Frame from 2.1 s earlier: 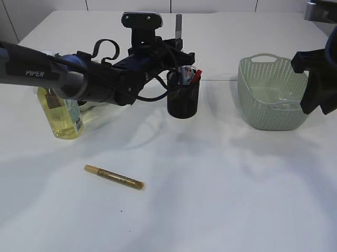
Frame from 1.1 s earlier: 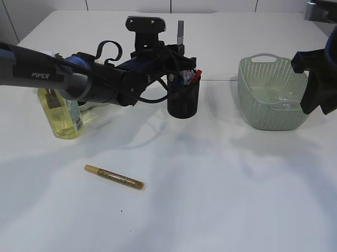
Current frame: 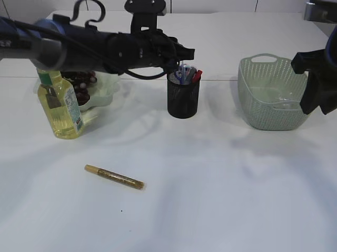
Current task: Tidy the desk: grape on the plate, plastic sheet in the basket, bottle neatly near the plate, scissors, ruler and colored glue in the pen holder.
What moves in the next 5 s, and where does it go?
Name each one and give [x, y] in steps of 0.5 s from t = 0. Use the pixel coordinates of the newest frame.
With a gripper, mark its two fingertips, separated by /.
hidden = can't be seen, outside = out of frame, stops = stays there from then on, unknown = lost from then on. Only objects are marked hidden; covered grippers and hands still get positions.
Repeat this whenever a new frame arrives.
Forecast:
robot's left gripper: [178, 50]/[184, 50] [138, 28]/[150, 28] outside outside/[2, 8] outside outside stops
robot's right gripper: [305, 109]/[322, 109] [282, 95]/[298, 95] [205, 70]/[220, 67] [158, 125]/[171, 119] [134, 130]/[146, 125] [94, 176]/[105, 166] [106, 172]/[114, 161] [110, 182]/[118, 171] [112, 179]/[119, 169] [114, 183]/[121, 173] [114, 184]/[121, 173]

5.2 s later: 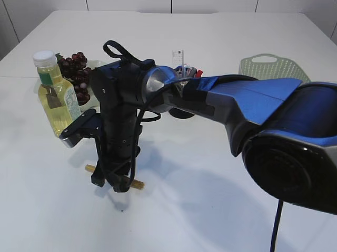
gold glitter glue tube: [114, 177] [114, 177] [114, 177] [112, 166] [110, 156] [112, 144] [127, 128] [143, 108] [159, 76] [170, 51] [180, 26]
robot's right gripper: [114, 184]/[121, 173] [115, 183]/[120, 175] [115, 183]/[120, 175] [116, 181]/[119, 177] [114, 175]/[117, 171] [106, 145]/[111, 142] [125, 124]/[129, 121] [142, 119]/[147, 116] [165, 69]/[170, 66] [196, 26]/[201, 25] [178, 31]/[183, 29]

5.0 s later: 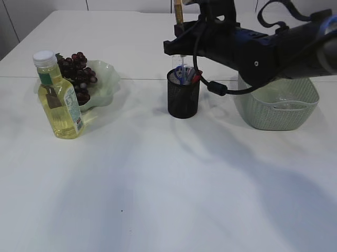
gold glitter glue tube: [180, 26] [178, 34] [177, 41] [177, 43] [179, 42] [178, 56] [174, 82] stops
robot's right gripper: [178, 31]/[183, 29] [176, 46]/[180, 45] [176, 49]/[180, 49] [175, 52]/[180, 51] [178, 49]/[183, 48] [178, 50]/[185, 48] [174, 52]/[189, 49] [169, 51]/[185, 50] [174, 65]/[194, 63] [195, 60]/[217, 58] [227, 9]/[253, 8]

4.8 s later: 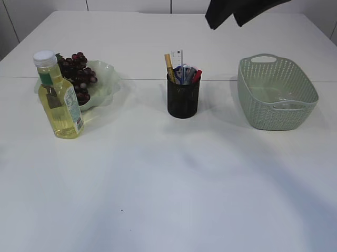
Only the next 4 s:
robot's right gripper: [213, 21]/[237, 19] [286, 35]/[312, 31] outside outside stops

